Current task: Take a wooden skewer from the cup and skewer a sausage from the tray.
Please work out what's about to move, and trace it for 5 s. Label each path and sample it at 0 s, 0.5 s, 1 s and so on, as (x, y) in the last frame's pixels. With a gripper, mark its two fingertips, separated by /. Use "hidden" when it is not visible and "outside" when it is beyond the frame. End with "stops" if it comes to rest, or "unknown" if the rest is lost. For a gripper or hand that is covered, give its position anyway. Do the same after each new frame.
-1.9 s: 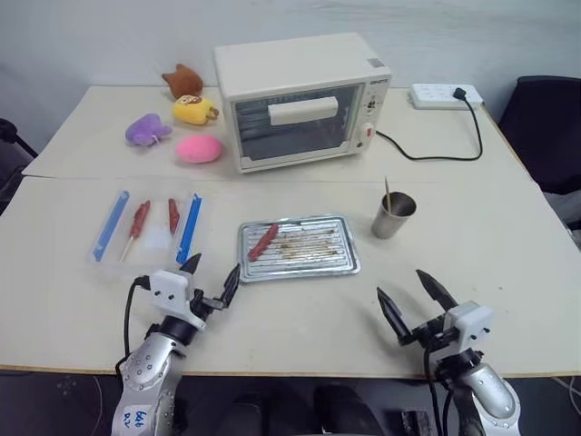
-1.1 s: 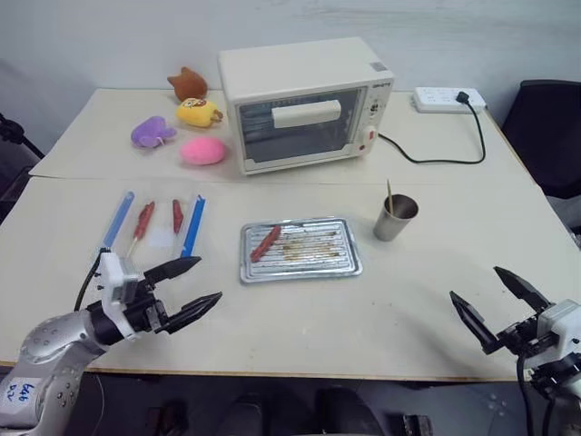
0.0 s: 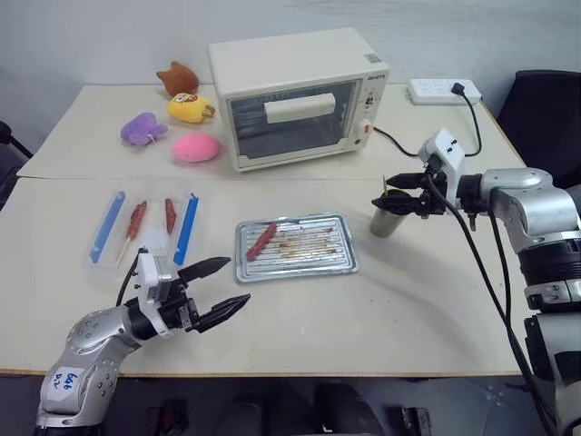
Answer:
wooden skewer: (387, 203) (389, 203) (350, 184) (323, 179) (321, 181) (307, 183) (232, 198) (173, 208) (180, 203) stops
left gripper: (231, 259)/(251, 294) (237, 254)/(257, 291) (263, 225)/(284, 261) (286, 205)/(307, 235) (297, 203)/(310, 219) (297, 199)/(304, 203) (225, 212)/(232, 215) (169, 221)/(176, 223) (175, 218)/(182, 221) stops
right gripper: (371, 202)/(386, 182) (384, 188)/(387, 183) (365, 153)/(369, 149) (341, 147)/(347, 144) (334, 159)/(340, 155) (326, 184)/(330, 180) (317, 238)/(321, 212) (295, 272)/(299, 230) (255, 255)/(250, 215) (261, 267)/(257, 227) (262, 261)/(259, 238)

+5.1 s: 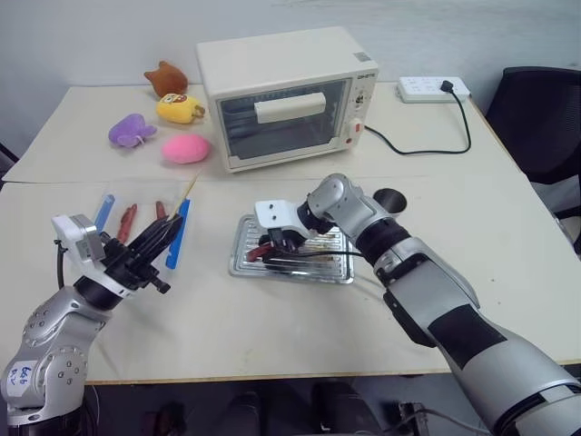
wooden skewer: (182, 200) (181, 204) (208, 238) (242, 277) (244, 271) (249, 269) (252, 269) (253, 270) (254, 269) (257, 269) (262, 269)
red sausage: (264, 249) (269, 251) (289, 247) (313, 260) (303, 252) stops
left gripper: (176, 214)/(183, 218) (178, 216)/(186, 220) (194, 249)/(202, 253) (229, 281)/(233, 288) (229, 275)/(233, 282) (233, 274)/(239, 281) (236, 274)/(242, 281) (237, 274)/(242, 281) (237, 274)/(242, 281) (240, 273)/(245, 281) (245, 272)/(250, 280)
right gripper: (262, 260)/(260, 240) (265, 258)/(265, 244) (287, 253)/(287, 243) (310, 266)/(311, 255) (300, 256)/(300, 247) (299, 256)/(299, 247) (298, 257)/(298, 248) stops

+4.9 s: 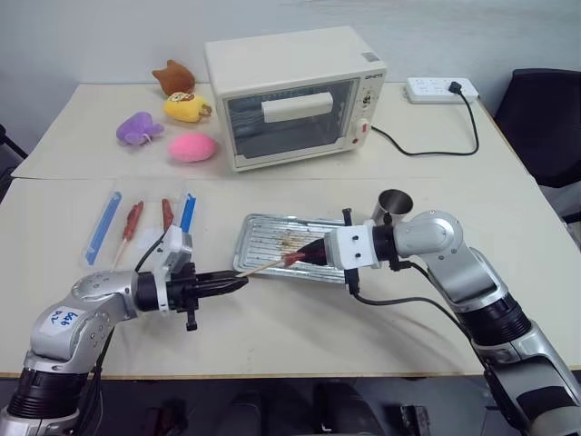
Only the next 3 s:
wooden skewer: (261, 269) (269, 268) (272, 264) (271, 262) (202, 214) (126, 201) (171, 235)
red sausage: (302, 255) (298, 256) (295, 254) (293, 251) (221, 194) (133, 177) (180, 213)
left gripper: (243, 272)/(249, 280) (251, 272)/(257, 279) (256, 269)/(261, 276) (255, 267)/(261, 274) (189, 234)/(195, 238) (124, 219)/(132, 220) (143, 218)/(168, 227)
right gripper: (298, 260)/(297, 251) (294, 261)/(293, 252) (293, 258)/(291, 249) (289, 274)/(280, 241) (330, 256)/(339, 204) (358, 251)/(382, 205) (353, 300)/(369, 247)

